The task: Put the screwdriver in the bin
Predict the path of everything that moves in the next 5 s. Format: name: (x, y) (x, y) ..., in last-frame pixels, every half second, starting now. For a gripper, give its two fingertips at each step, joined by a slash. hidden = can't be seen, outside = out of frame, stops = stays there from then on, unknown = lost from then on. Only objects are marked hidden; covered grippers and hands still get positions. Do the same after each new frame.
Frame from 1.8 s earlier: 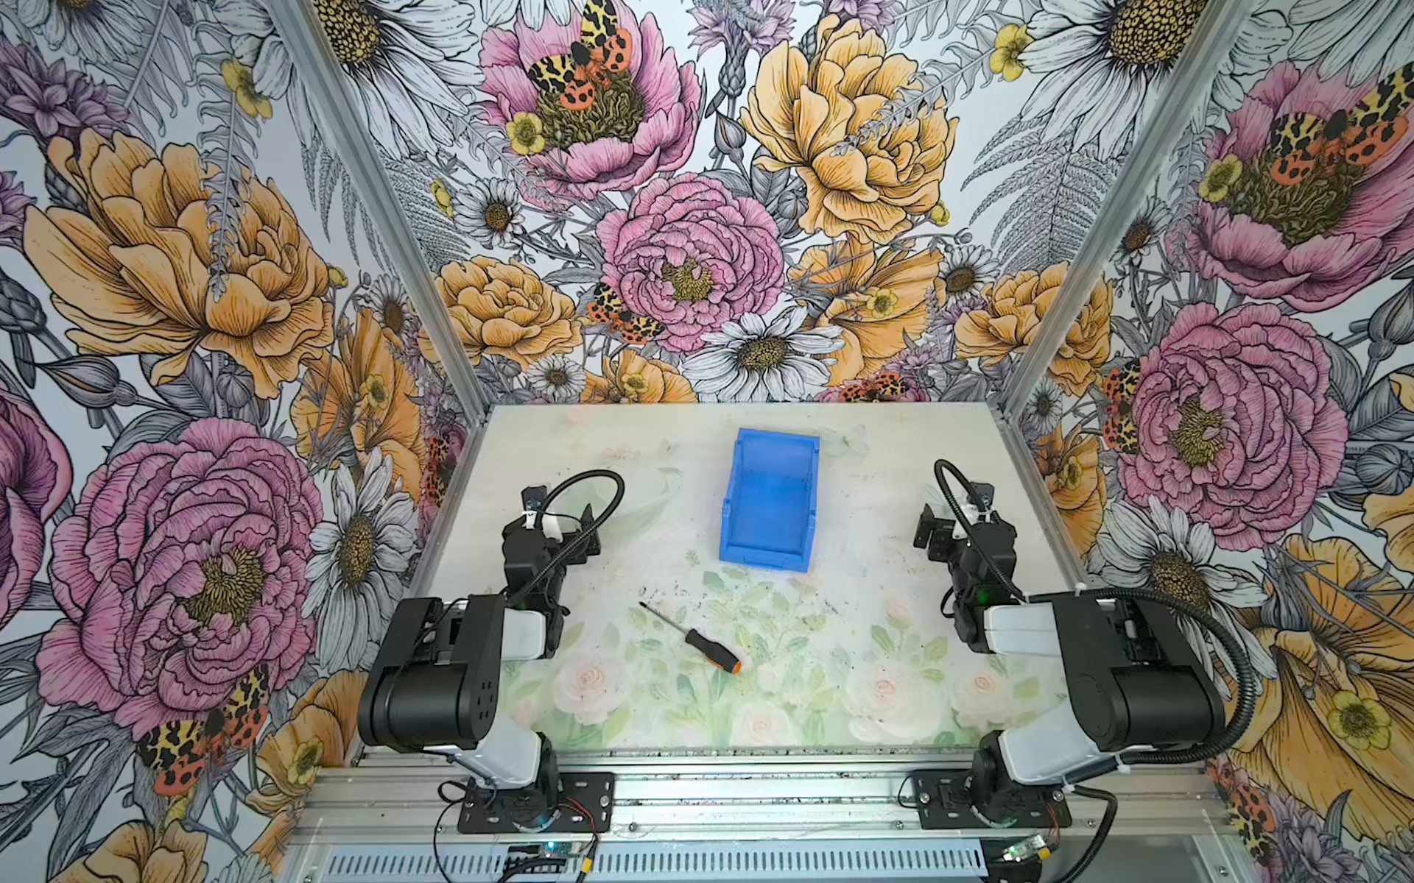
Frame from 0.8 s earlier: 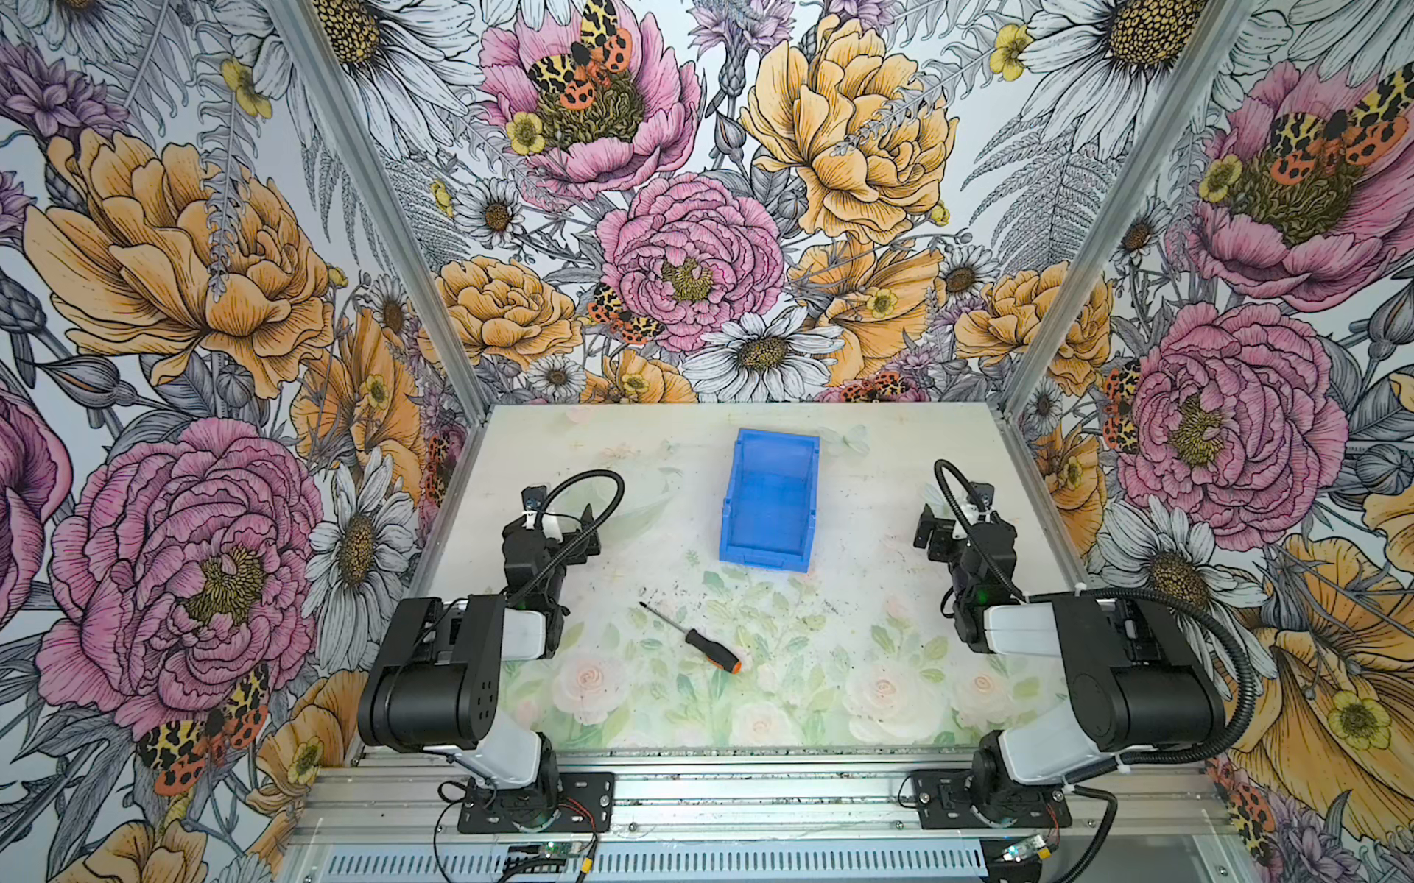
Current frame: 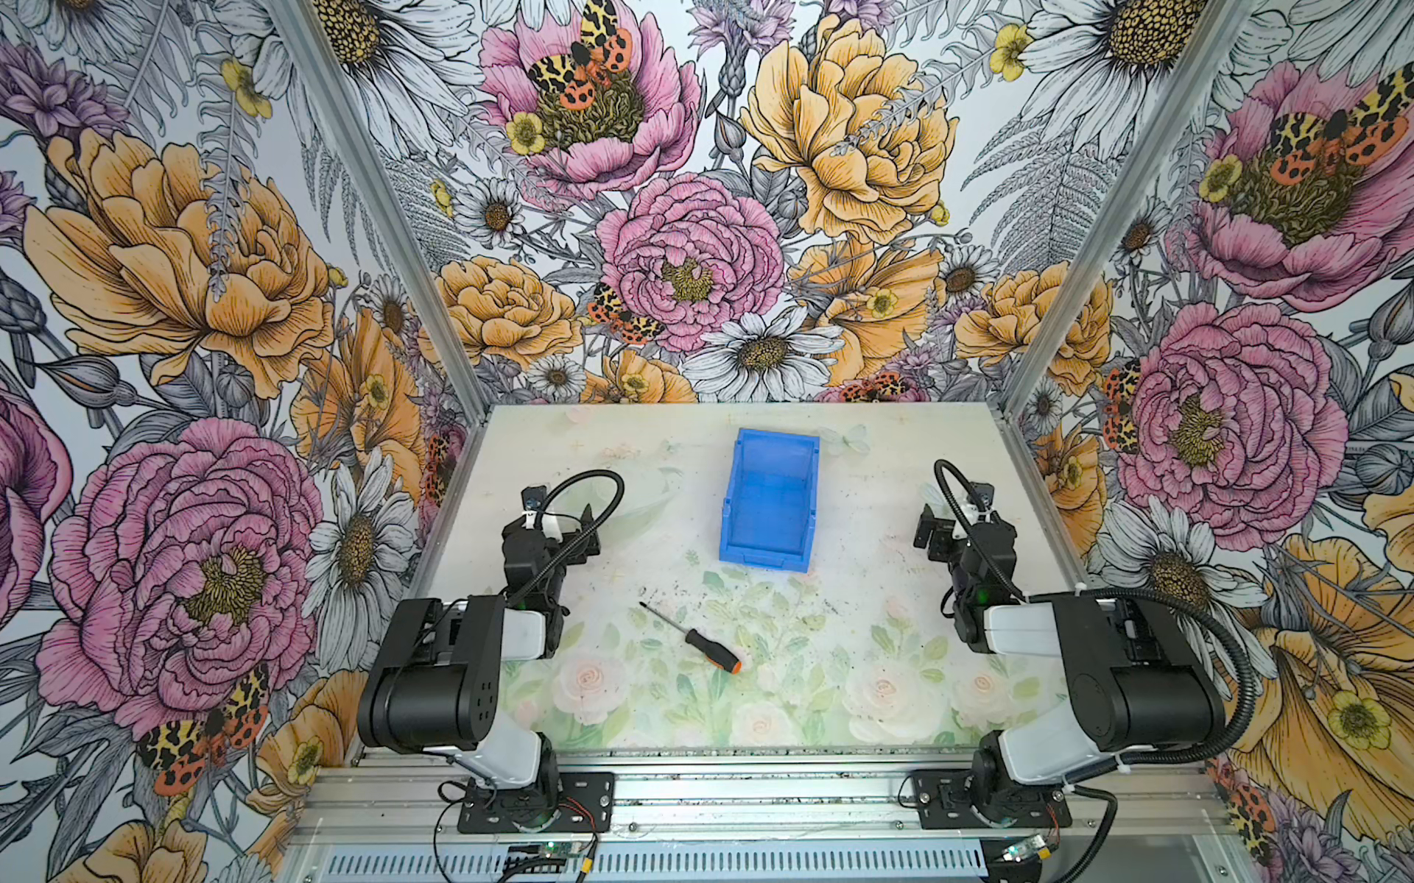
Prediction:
black and orange screwdriver: (694, 640) (694, 640) (694, 640) (694, 640) (694, 640) (694, 640) (700, 640) (706, 638) (692, 633) (673, 583) (706, 506)
left gripper: (544, 510)/(588, 506) (533, 503)/(581, 499) (558, 531)/(607, 531) (608, 571)/(655, 581) (651, 600)/(689, 622) (682, 618)/(711, 647) (701, 629)/(716, 655) (703, 637)/(717, 648) (685, 638)/(703, 640) (665, 588)/(683, 590) (698, 512)/(715, 514)
right gripper: (926, 506)/(968, 510) (933, 497)/(976, 501) (940, 519)/(986, 524) (940, 548)/(988, 555) (913, 565)/(960, 567) (900, 570)/(946, 570) (885, 572)/(932, 570) (849, 588)/(894, 568) (823, 605)/(862, 570) (815, 601)/(856, 565) (819, 571)/(866, 548)

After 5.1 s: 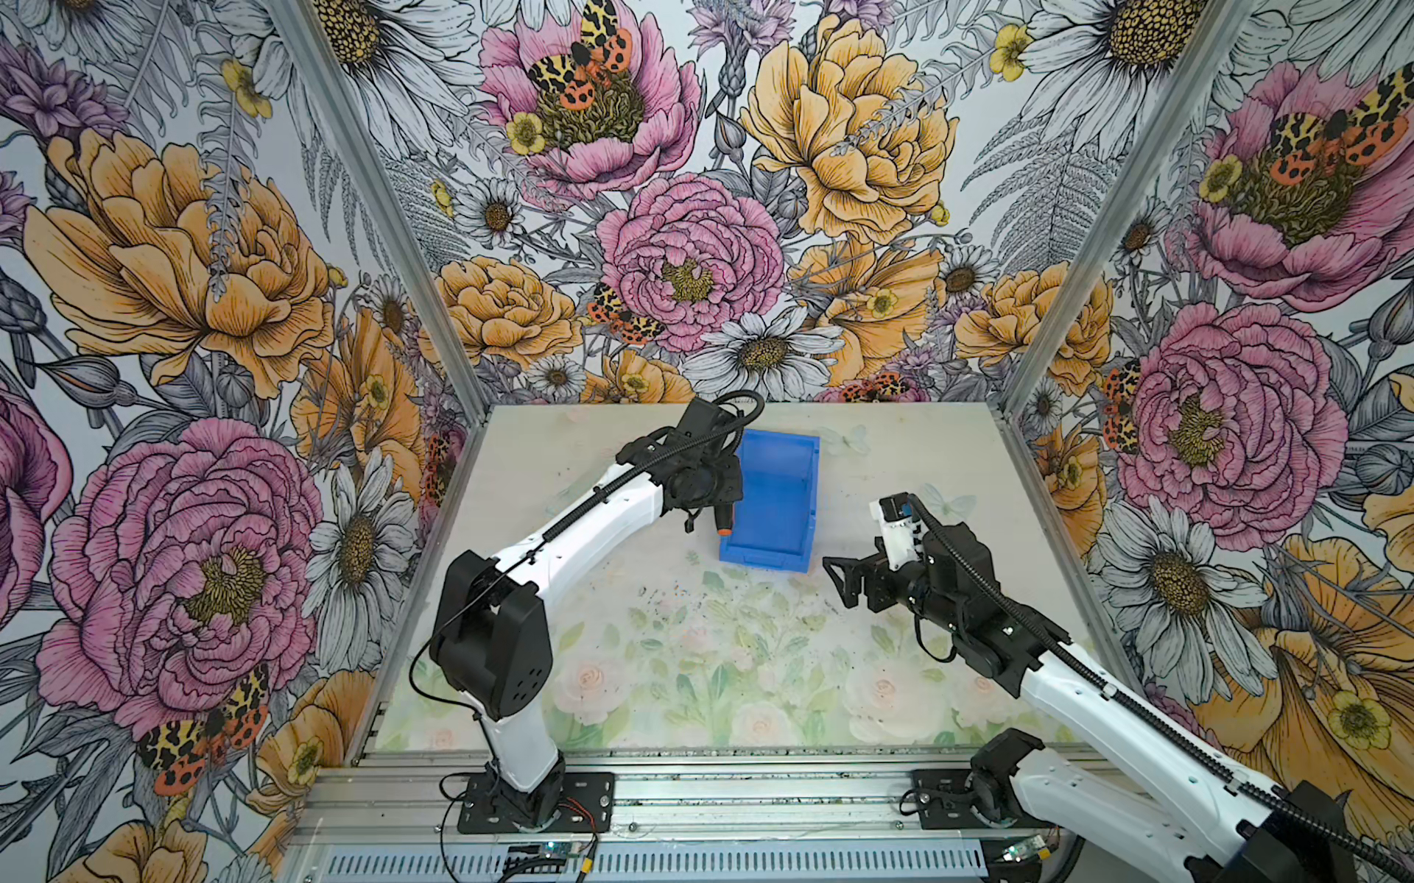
black and orange screwdriver: (722, 488) (764, 494) (767, 497) (769, 502) (773, 509) stops
left gripper: (714, 494)/(731, 497) (756, 499)/(773, 501) (758, 501)/(775, 503) (760, 506)/(778, 508) (756, 506)/(781, 511) (745, 498)/(779, 509) (658, 545)/(698, 557) (559, 567)/(606, 569) (532, 566)/(582, 565) (530, 549)/(579, 547) (548, 524)/(596, 520)
right gripper: (822, 561)/(870, 543) (833, 547)/(884, 536) (835, 545)/(886, 536) (842, 543)/(893, 536) (847, 541)/(898, 536) (858, 545)/(909, 541) (898, 542)/(947, 544) (919, 559)/(968, 562) (927, 557)/(974, 559) (929, 543)/(974, 545) (924, 515)/(968, 519)

